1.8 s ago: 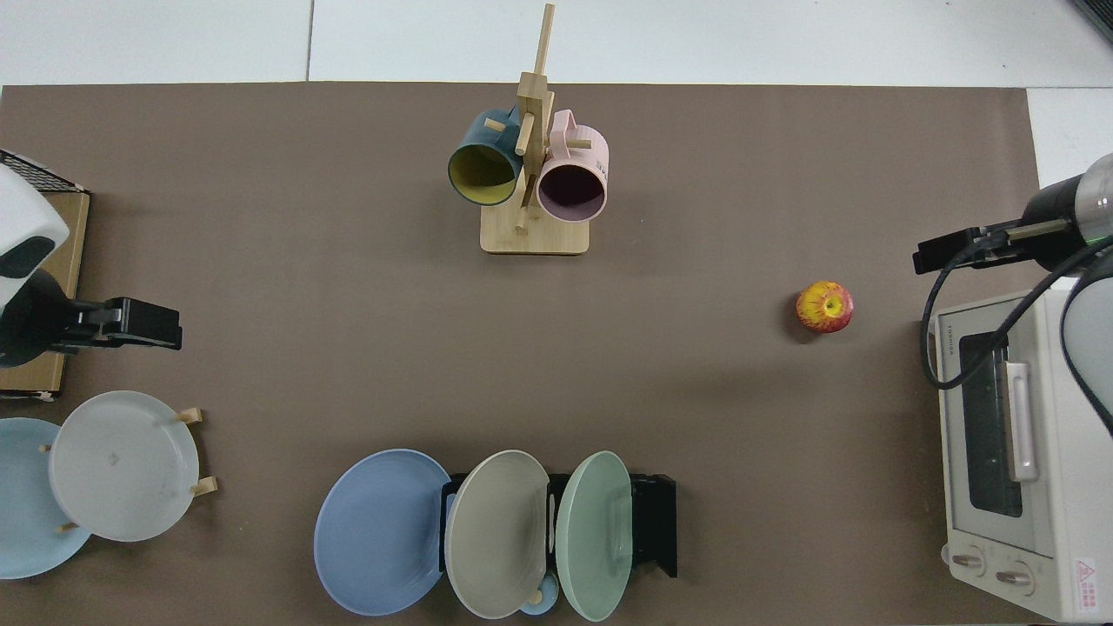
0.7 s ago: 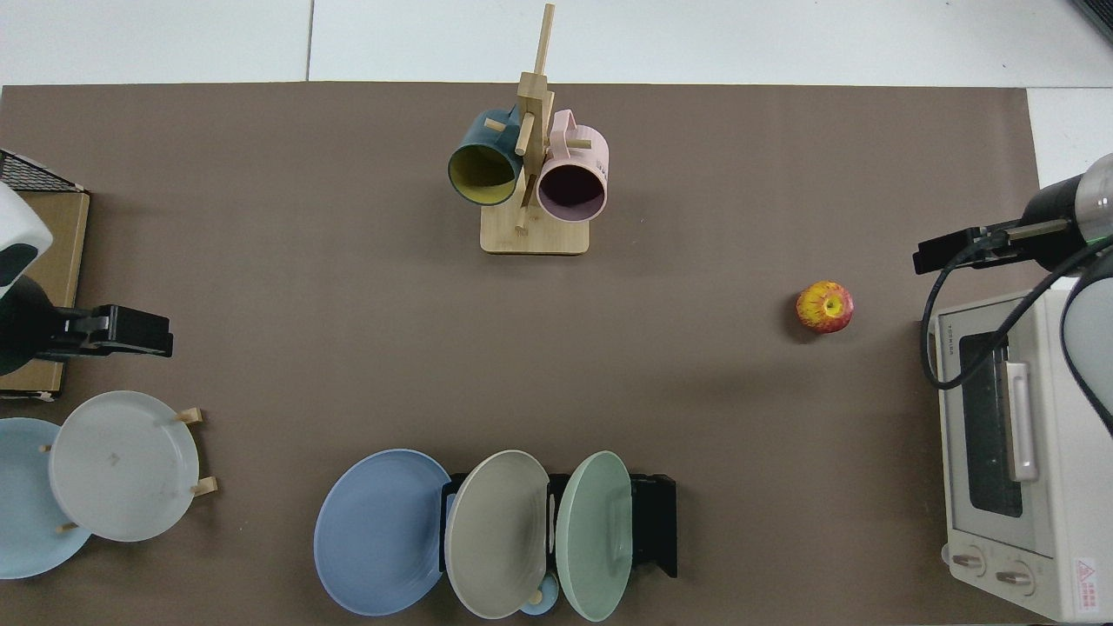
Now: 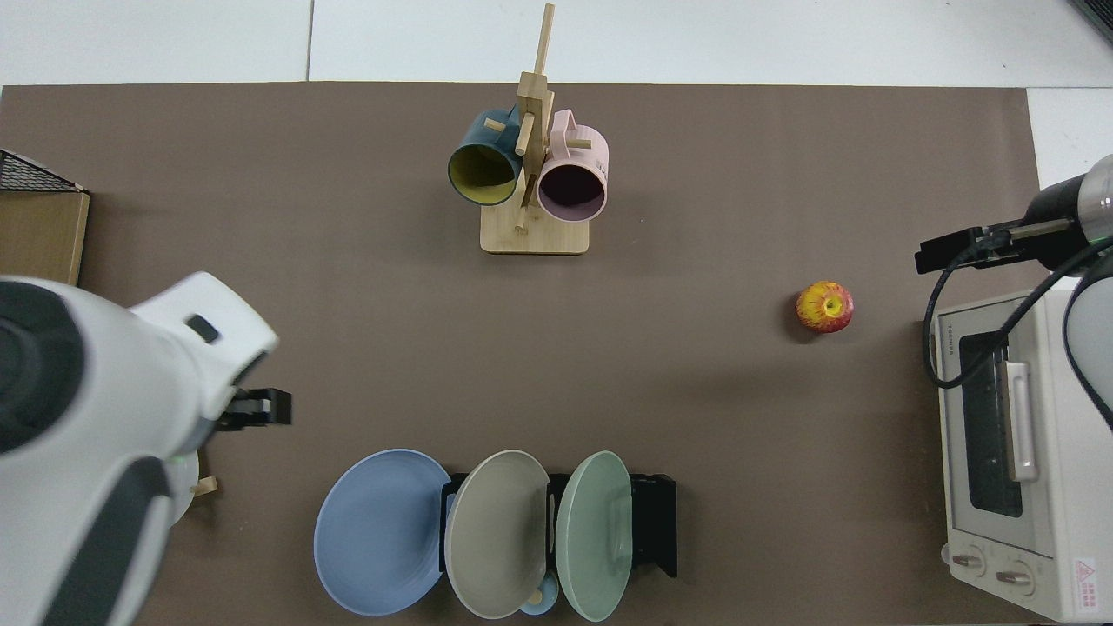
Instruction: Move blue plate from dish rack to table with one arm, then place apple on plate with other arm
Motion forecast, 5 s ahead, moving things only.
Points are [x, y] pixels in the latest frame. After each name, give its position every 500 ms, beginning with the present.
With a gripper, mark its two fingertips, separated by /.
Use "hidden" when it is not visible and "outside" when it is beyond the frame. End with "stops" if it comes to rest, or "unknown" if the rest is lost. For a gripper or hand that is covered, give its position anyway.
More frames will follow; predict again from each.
blue plate: [383, 532] [383, 532] [383, 532] [383, 532] [383, 532] [379, 526] [346, 460] [381, 374] [465, 321] [534, 347] [554, 369]
red and yellow apple: [824, 308] [824, 308] [824, 308] [824, 308] [824, 308] [824, 308] [824, 308] [824, 308] [827, 305] [845, 296] [858, 290]
robot's left gripper: [257, 411]/[153, 413] [339, 478]/[252, 483] [364, 504]/[285, 507] [364, 516]/[291, 513] [333, 514]/[324, 513] [331, 526]/[325, 525] [288, 469]/[281, 469] [293, 356]/[286, 357] [385, 323]/[380, 325] [480, 346]/[475, 348] [496, 370]/[491, 371]
robot's right gripper: [1006, 255]/[924, 264] [1011, 264]/[928, 273] [1011, 273]/[928, 280] [914, 268]/[841, 272] [877, 270]/[811, 272] [853, 294]/[792, 296] [851, 300]/[791, 302] [841, 311]/[794, 313] [841, 307]/[795, 309] [877, 299]/[825, 301] [876, 288]/[822, 292]

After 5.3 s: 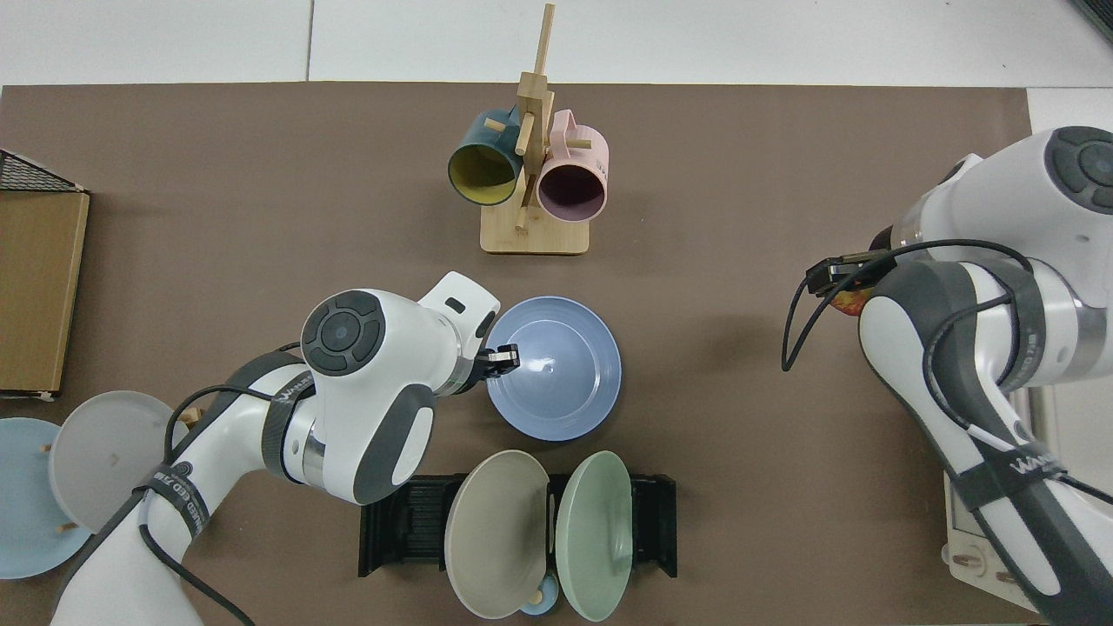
red and yellow apple: [854, 289] [852, 290] [800, 297] [677, 333] hidden hidden [553, 369] stops
robot's left gripper: [495, 372]/[489, 373] [502, 358]/[449, 371] [377, 334]/[308, 346] [214, 322]/[131, 326] [198, 327]/[112, 325] [150, 327]/[54, 327] stops
robot's right gripper: [875, 287]/[821, 290] [874, 288]/[821, 291] [841, 294]/[786, 294] [691, 338]/[637, 330] [602, 368]/[553, 355] [576, 377]/[530, 364] [587, 373]/[528, 354] [713, 301]/[645, 285] [878, 277]/[812, 268] [972, 268]/[893, 260] [977, 256]/[897, 261]

